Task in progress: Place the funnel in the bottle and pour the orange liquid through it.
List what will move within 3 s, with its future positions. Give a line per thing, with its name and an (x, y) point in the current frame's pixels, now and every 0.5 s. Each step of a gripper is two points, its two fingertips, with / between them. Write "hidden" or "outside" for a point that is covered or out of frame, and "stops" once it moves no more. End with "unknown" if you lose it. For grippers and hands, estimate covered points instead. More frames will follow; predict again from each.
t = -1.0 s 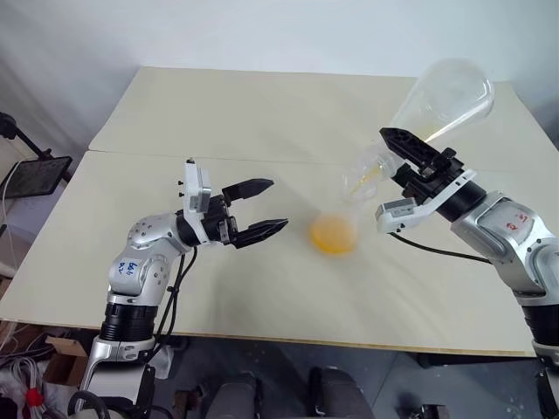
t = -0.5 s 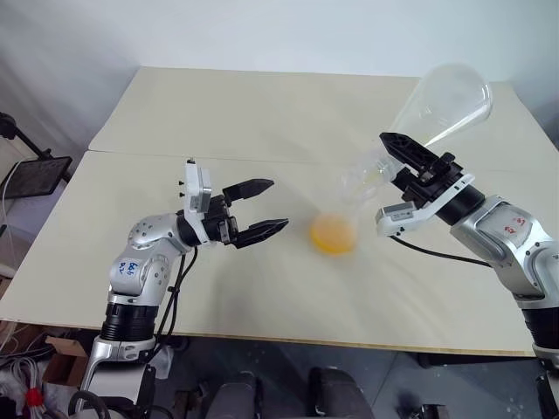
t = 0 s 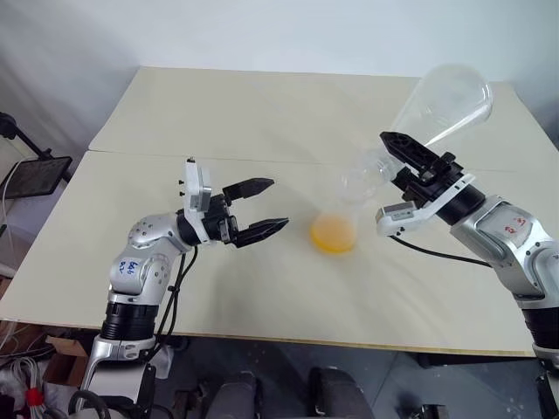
clear plastic conical flask: (429, 120) (467, 116) (488, 149) (472, 186) (469, 188) stops
left gripper: (274, 182)/(289, 220) (274, 180)/(289, 219) (275, 181)/(289, 220) (270, 186)/(284, 225) (257, 199)/(271, 236) (244, 211)/(258, 247) (238, 221)/(250, 258)
right gripper: (380, 134)/(377, 157) (436, 110)/(442, 131) (477, 128)/(509, 132) (471, 168)/(500, 169) (474, 200)/(504, 190) (478, 232)/(508, 211) (460, 266)/(485, 232)

